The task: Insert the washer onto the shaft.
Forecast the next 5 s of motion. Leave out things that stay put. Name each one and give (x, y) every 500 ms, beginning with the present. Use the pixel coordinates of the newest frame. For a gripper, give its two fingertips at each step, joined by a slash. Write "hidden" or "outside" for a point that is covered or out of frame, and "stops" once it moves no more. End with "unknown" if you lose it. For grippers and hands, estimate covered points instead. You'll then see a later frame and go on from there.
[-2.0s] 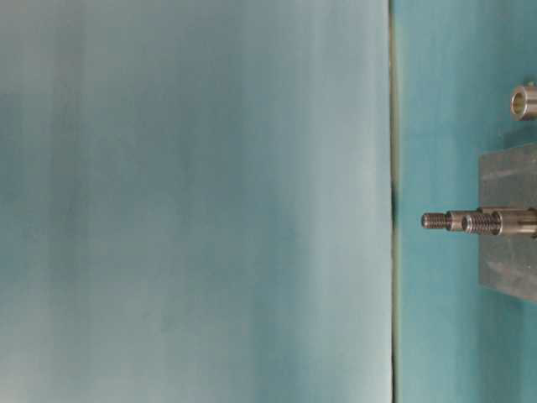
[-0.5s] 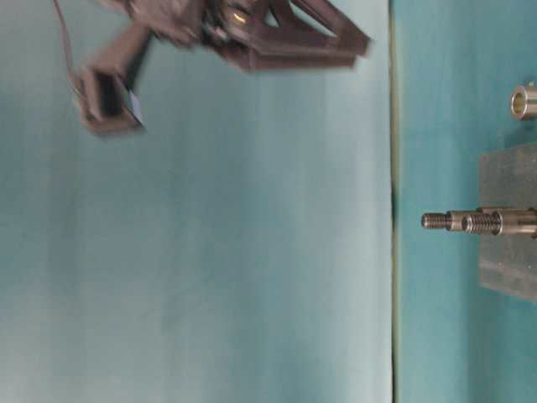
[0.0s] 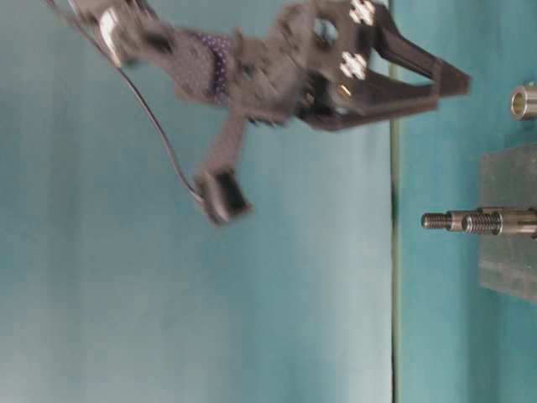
metal ring washer: (525, 102) (525, 102) (525, 102) (525, 102) (525, 102) (527, 96) (449, 136) (397, 201) (415, 223) (433, 218) (466, 221)
robot's right gripper: (464, 88)/(428, 108) (508, 111)/(466, 125) (531, 108)/(486, 119) outside/(496, 112) outside/(515, 108) outside/(521, 104) (457, 123)/(441, 125) (399, 209)/(386, 205) (412, 231)/(398, 227) (437, 225)/(421, 221) (455, 225)/(418, 217)

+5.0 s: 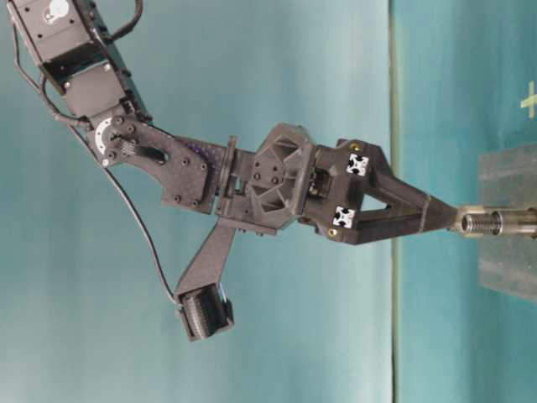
metal ring washer: hidden hidden hidden hidden hidden hidden hidden hidden hidden (472, 133) (450, 197)
robot's right gripper: (455, 225)/(417, 217) (478, 231)/(442, 222) (451, 234)/(425, 223) (418, 197)/(395, 196) (515, 92)/(474, 108) outside outside outside outside (499, 116)/(479, 121) (450, 209)/(432, 209)

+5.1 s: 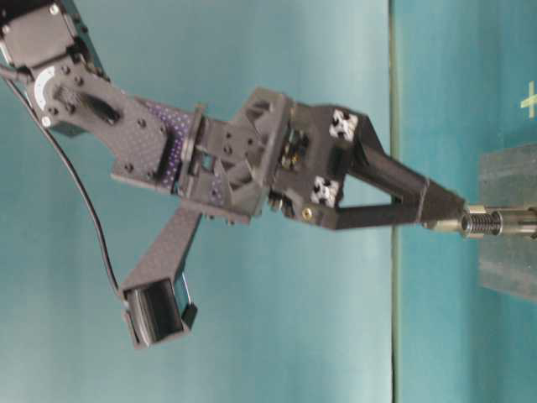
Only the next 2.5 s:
metal ring washer: (445, 214) (459, 220) (473, 225) (491, 224) (508, 224) (522, 223)
robot's right gripper: (452, 218)/(434, 217) (470, 227)/(450, 226) (487, 229)/(465, 229) (513, 232)/(465, 230) outside/(485, 234) unknown

